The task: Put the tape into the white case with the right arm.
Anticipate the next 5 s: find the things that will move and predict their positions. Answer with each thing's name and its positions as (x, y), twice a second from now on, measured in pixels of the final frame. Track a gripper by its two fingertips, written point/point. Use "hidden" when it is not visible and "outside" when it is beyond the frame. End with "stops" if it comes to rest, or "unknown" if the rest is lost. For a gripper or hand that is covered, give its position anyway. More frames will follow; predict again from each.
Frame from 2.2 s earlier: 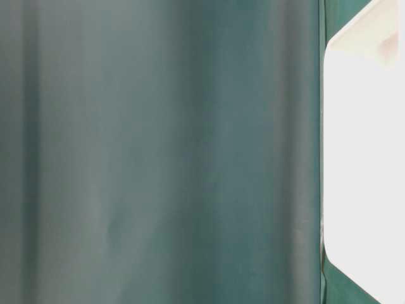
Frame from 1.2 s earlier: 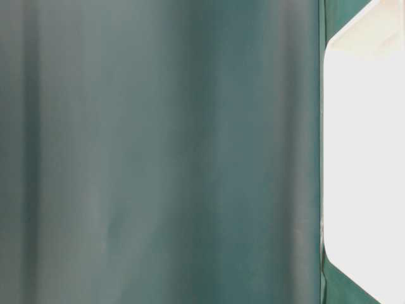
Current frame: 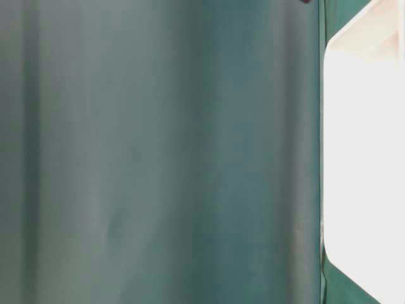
red tape roll: hidden hidden hidden (395, 146) (358, 144) (345, 145) (359, 149) (373, 153) (381, 155) stops
robot's right gripper: outside outside outside outside (385, 146)/(379, 147) (368, 148)/(363, 148) (384, 149)/(349, 146) (370, 74)/(339, 82) outside outside outside

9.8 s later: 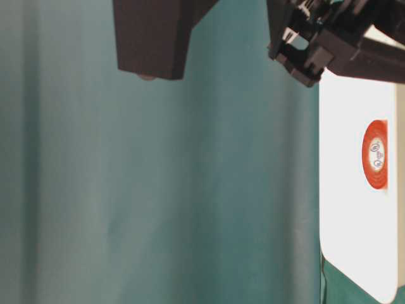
yellow tape roll: hidden (382, 87) (355, 86) (328, 86) (317, 84) (355, 82) (364, 82) stops
robot's right gripper: outside outside (353, 83)/(349, 84) (339, 92)/(335, 91) (340, 90)/(336, 89) (353, 92)/(326, 87) (355, 81)/(328, 77) outside outside outside outside

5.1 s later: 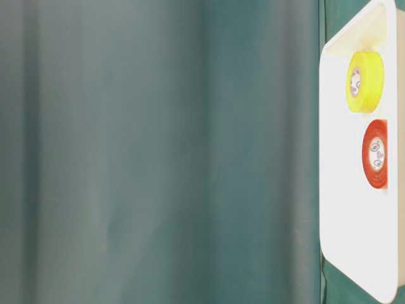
robot's right gripper: outside outside outside outside/(373, 133) outside outside outside outside outside outside outside

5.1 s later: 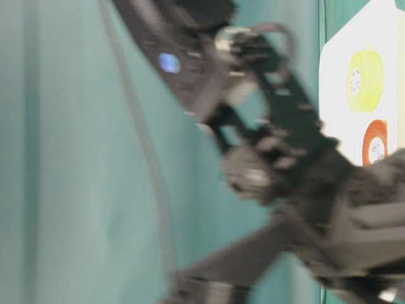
blue tape roll: hidden hidden hidden hidden (375, 245) (329, 226) (318, 214) (326, 212) (346, 213) (363, 213) (363, 213)
robot's right gripper: outside outside outside outside (366, 248)/(361, 246) (314, 231)/(311, 228) (311, 215)/(308, 212) (312, 214)/(309, 212) (320, 222)/(300, 206) (327, 159)/(305, 148) (332, 66)/(310, 67)

